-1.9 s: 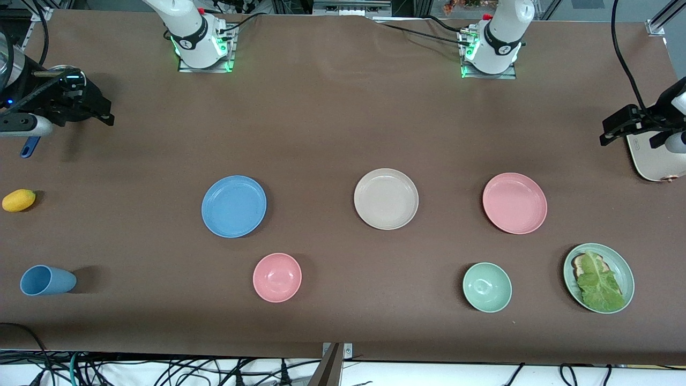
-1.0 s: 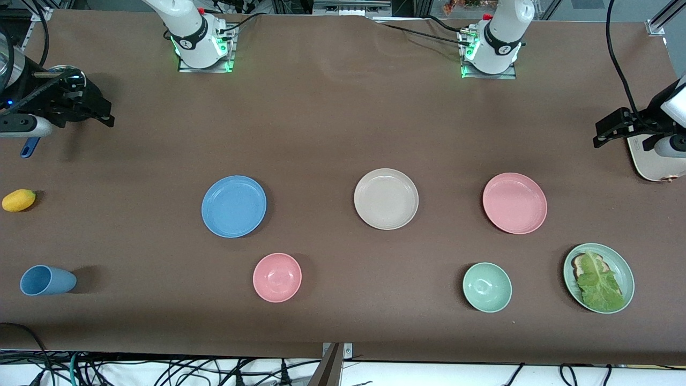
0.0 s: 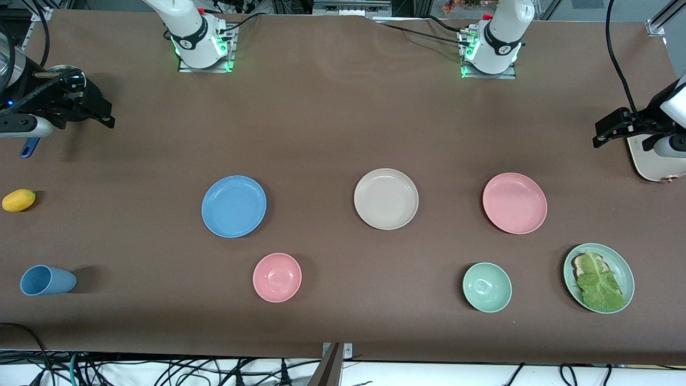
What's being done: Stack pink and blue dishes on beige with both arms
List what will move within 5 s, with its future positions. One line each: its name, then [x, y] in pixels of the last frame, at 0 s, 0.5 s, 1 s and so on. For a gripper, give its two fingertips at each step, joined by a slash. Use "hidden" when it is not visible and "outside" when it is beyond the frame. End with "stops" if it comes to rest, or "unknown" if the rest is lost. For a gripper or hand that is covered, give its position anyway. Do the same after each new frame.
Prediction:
robot's left gripper: [596, 143]/[642, 146] [596, 143]/[642, 146] [596, 143]/[642, 146] [596, 143]/[642, 146] [597, 143]/[643, 146] [596, 151]/[640, 153] [574, 179]/[611, 179] [565, 187]/[598, 186] [551, 200]/[581, 198] [535, 202]/[562, 200] [533, 199]/[550, 198]
robot's right gripper: [67, 125]/[111, 124] [67, 125]/[111, 124] [67, 125]/[111, 124] [67, 125]/[111, 124] [67, 125]/[111, 124] [67, 125]/[111, 124] [66, 125]/[110, 124] [58, 111]/[104, 110] [67, 133]/[111, 132] [66, 138]/[110, 138] [55, 139]/[99, 140]

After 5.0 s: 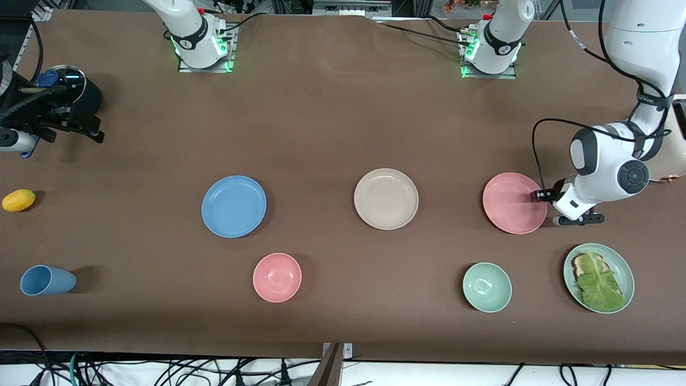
pink plate: [514, 203] [513, 203] [501, 212] [444, 207] [399, 195] [388, 196] stops
robot's left gripper: [533, 199]/[551, 198] [541, 200]/[543, 200] [543, 203]/[545, 202] [471, 197]/[473, 196] [422, 185]/[424, 184] [425, 194]/[438, 192] [452, 207]/[482, 202] [520, 209]/[549, 203] [569, 192]/[604, 186] [590, 148]/[632, 144] [590, 143]/[632, 143]
robot's right gripper: [56, 139]/[100, 139] [50, 139]/[94, 140] [67, 136]/[110, 135] [72, 136]/[115, 135] [97, 153]/[137, 151] [120, 175]/[156, 174] [140, 192]/[173, 191] [167, 201]/[197, 199] [186, 211]/[213, 209] [196, 211]/[213, 209] [204, 211]/[205, 211]

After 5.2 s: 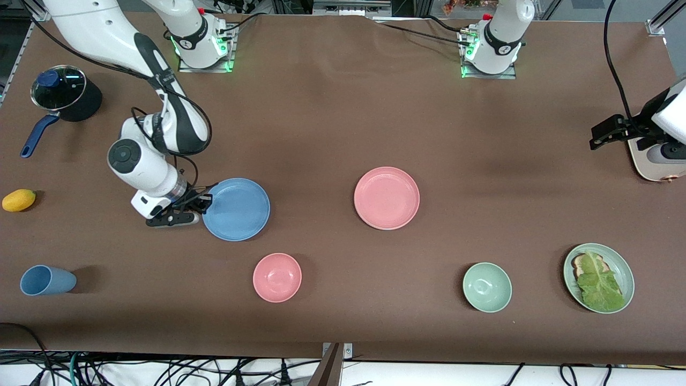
blue plate: [236, 209] [242, 204] [311, 192] [364, 190] [383, 192] [385, 195] stops
robot's right gripper: [202, 212]/[203, 212] [200, 209]/[201, 209] [274, 190]/[275, 190] [342, 179]/[344, 179] [352, 183]/[353, 183] [353, 185]/[354, 185] [349, 186]/[359, 188] [280, 194]/[312, 202] [186, 186]/[222, 192] [124, 152]/[163, 157] [78, 143]/[118, 146]

